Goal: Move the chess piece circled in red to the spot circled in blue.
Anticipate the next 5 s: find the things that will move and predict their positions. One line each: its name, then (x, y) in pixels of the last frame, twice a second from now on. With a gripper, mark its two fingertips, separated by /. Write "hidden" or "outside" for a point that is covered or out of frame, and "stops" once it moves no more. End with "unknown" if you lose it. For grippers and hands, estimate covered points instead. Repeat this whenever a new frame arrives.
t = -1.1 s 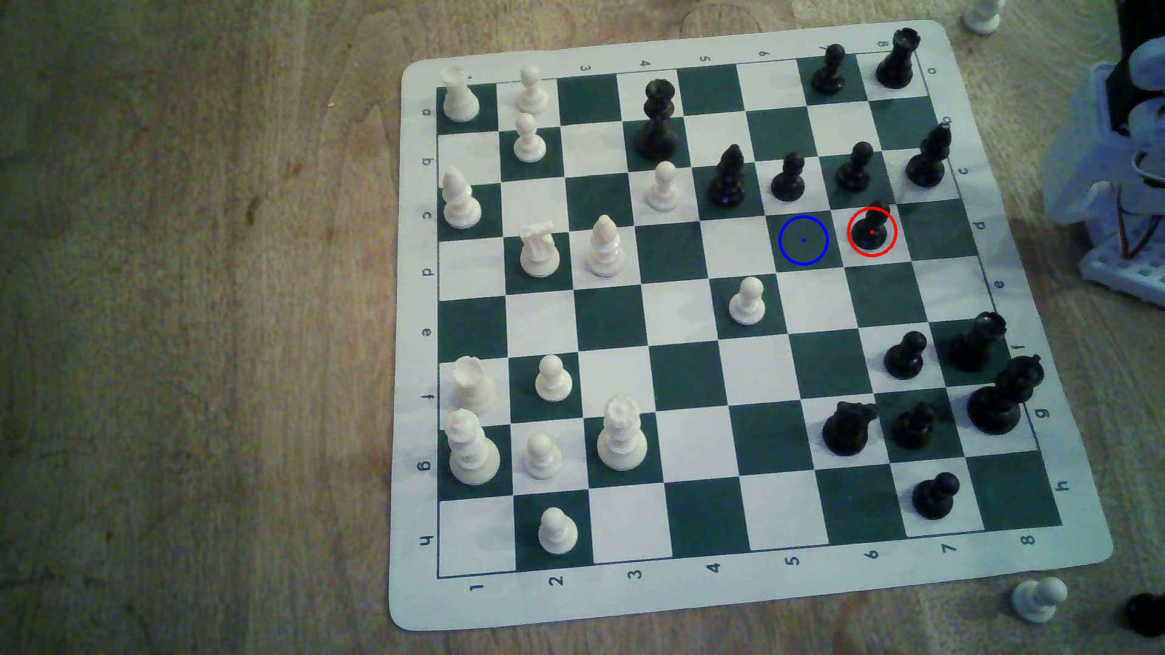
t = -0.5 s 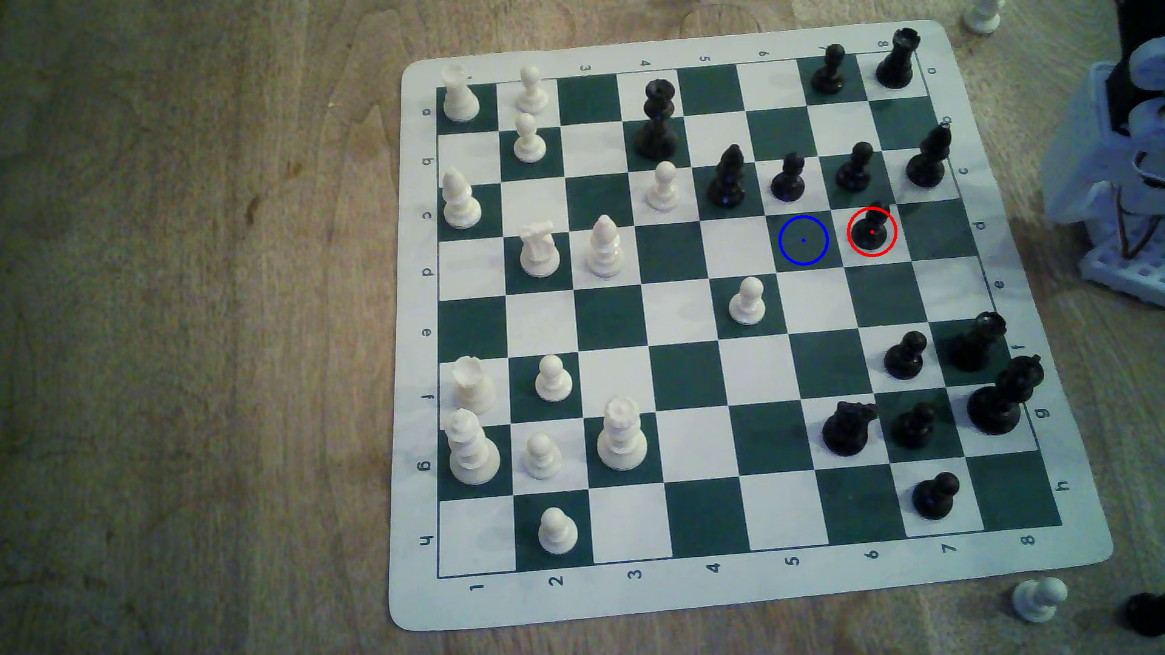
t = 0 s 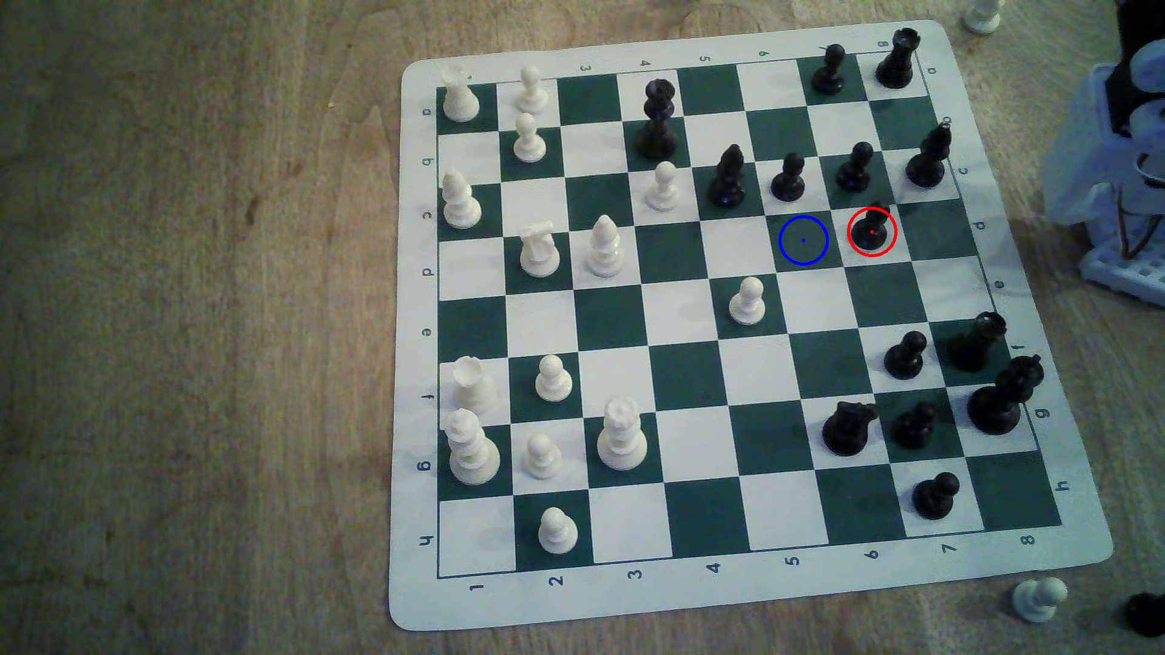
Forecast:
black pawn: (872, 227) (872, 227) (872, 227) (872, 227) (872, 227) (872, 227) (872, 227) (872, 227) (872, 227) (855, 210) (837, 193)
gripper: outside outside outside (909, 127)/(909, 125) (917, 221)/(915, 213) (897, 232)/(891, 211) (866, 220)/(863, 199) (866, 235)/(862, 211) (856, 240)/(851, 217) (860, 241)/(859, 234) (836, 205)/(836, 198)

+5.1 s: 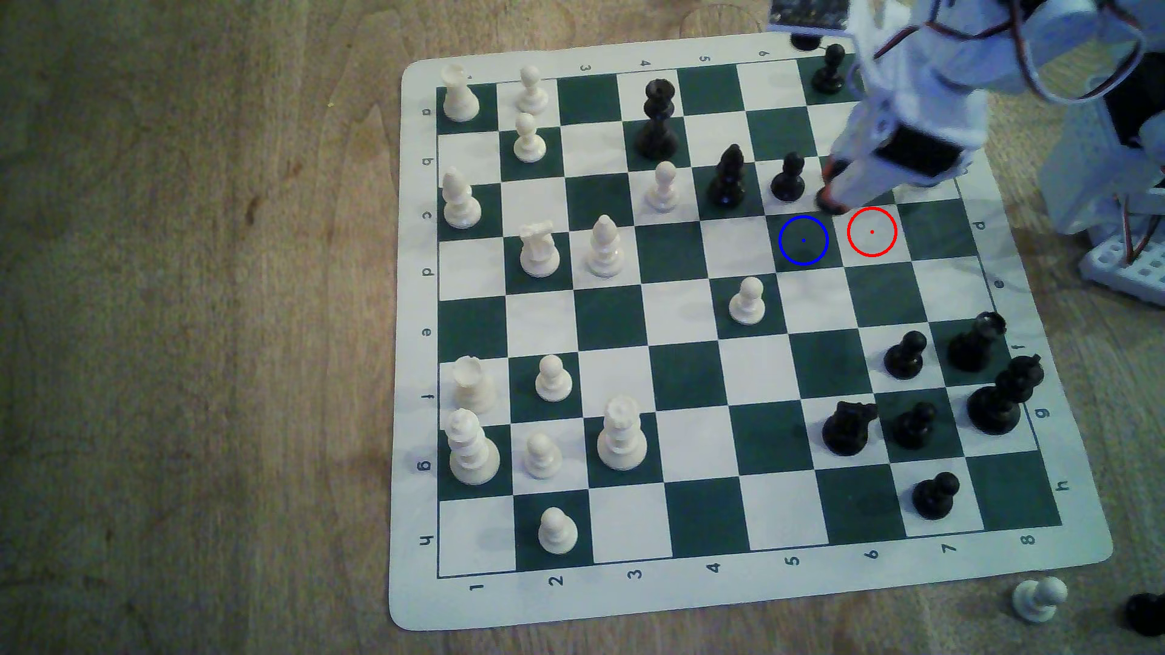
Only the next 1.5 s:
black pawn: (834, 189) (804, 223) (799, 235) (799, 235)
gripper: (826, 212)/(826, 205) (792, 248)/(792, 241) stops

